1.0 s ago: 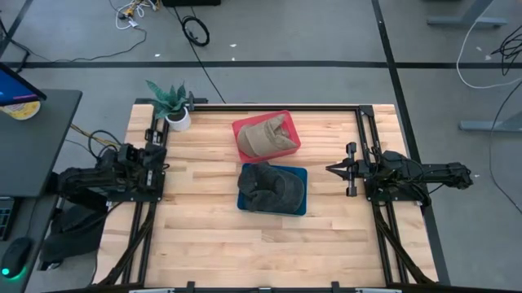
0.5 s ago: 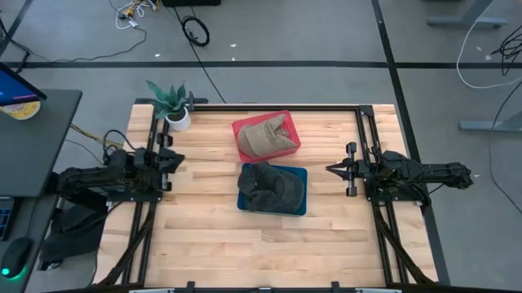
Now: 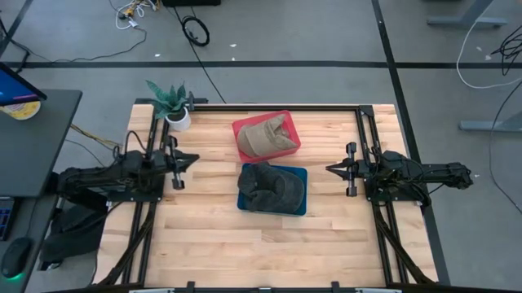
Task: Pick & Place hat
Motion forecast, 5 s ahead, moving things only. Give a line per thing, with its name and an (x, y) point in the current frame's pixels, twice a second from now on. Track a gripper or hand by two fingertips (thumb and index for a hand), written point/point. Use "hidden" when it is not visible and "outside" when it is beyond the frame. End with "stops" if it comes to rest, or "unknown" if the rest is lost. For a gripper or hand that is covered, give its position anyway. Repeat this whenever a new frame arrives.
robot's left gripper: (199, 155)/(200, 156) (202, 159)/(202, 161) (203, 167)/(203, 168) stops

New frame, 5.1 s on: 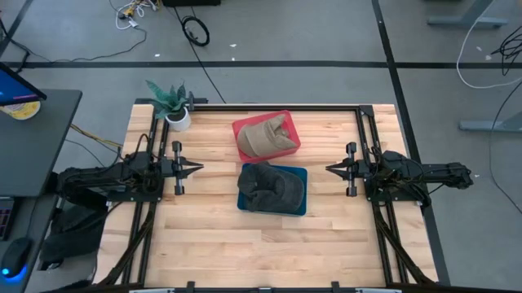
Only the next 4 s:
human hand: outside outside (0, 275)/(7, 260) (1, 258)/(16, 250) (1, 257)/(15, 249) (0, 262)/(11, 250) stops

